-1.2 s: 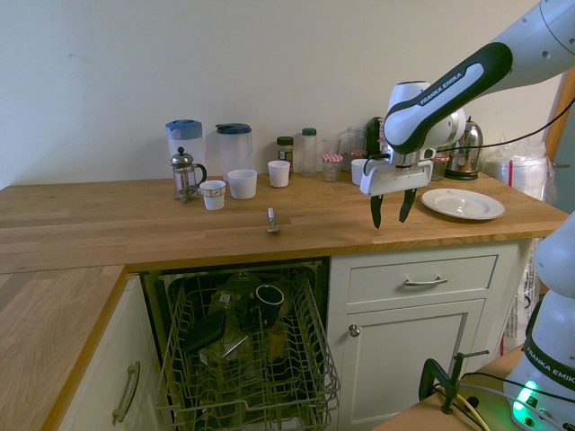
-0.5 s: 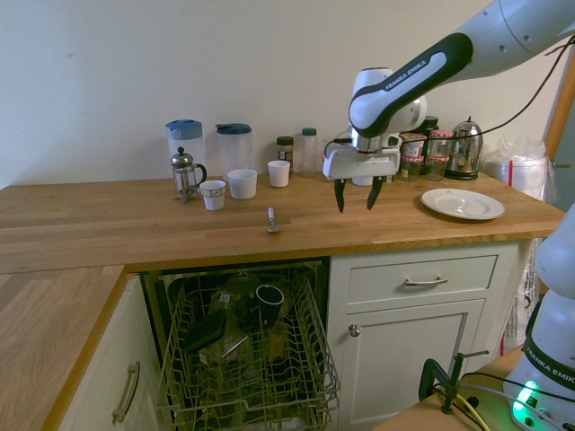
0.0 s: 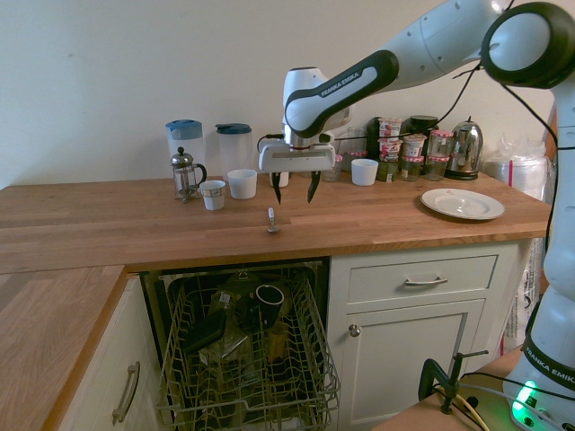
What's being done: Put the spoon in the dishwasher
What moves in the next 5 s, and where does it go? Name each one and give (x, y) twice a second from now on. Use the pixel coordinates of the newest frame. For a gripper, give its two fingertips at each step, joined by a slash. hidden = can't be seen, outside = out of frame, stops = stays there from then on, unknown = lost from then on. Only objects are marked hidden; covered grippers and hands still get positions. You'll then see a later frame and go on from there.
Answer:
metal spoon: (272, 221) (272, 221) (272, 221) (272, 221) (272, 221) (272, 221) (270, 220) (273, 241) (281, 304) (288, 354) (283, 369)
robot gripper: (279, 204)/(309, 202) (258, 220)/(288, 220) (259, 227)/(288, 226) (260, 227)/(288, 226) (267, 225)/(284, 225) (269, 224)/(276, 224) (268, 221)/(272, 221) (270, 235)/(275, 235) (276, 294)/(282, 293) (284, 345)/(289, 344) (280, 361)/(285, 360)

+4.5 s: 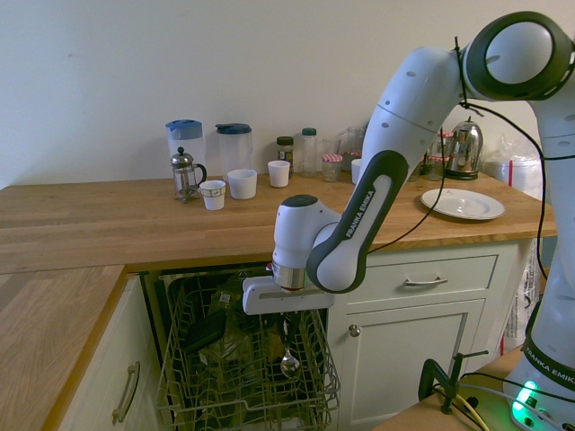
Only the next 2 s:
metal spoon: (288, 353) (283, 368) (279, 378) (277, 380) (276, 382)
robot gripper: (284, 344)/(289, 343) (280, 360)/(285, 359) (276, 370)/(284, 369) (273, 372)/(285, 371) (271, 374)/(286, 372)

